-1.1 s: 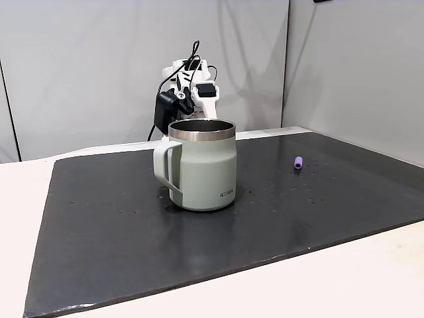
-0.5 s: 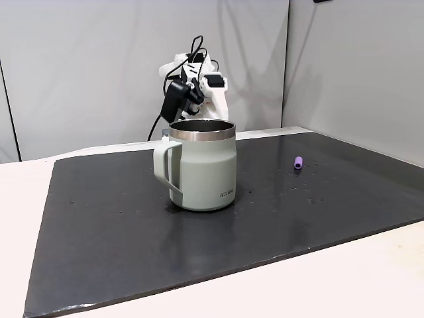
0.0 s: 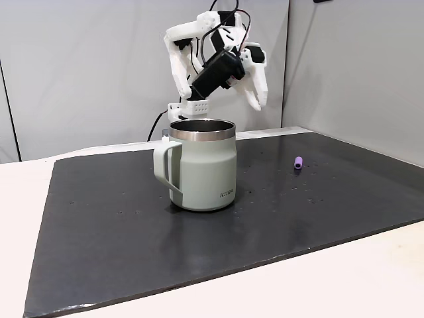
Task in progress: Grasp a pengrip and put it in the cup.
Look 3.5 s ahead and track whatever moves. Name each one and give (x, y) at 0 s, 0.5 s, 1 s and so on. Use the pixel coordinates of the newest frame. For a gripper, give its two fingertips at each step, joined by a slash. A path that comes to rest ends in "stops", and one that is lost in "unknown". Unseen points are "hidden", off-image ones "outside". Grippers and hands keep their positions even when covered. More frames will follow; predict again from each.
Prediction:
purple pen grip: (298, 162) (298, 162) (298, 162) (297, 162) (297, 162) (268, 109) (218, 89) hidden
white robot gripper: (264, 105)/(258, 111) (290, 133)/(272, 134) (311, 150)/(289, 150) (306, 158)/(291, 157) (301, 166)/(292, 165) (273, 111)/(264, 112) (220, 90)/(214, 94) (204, 97)/(198, 104)

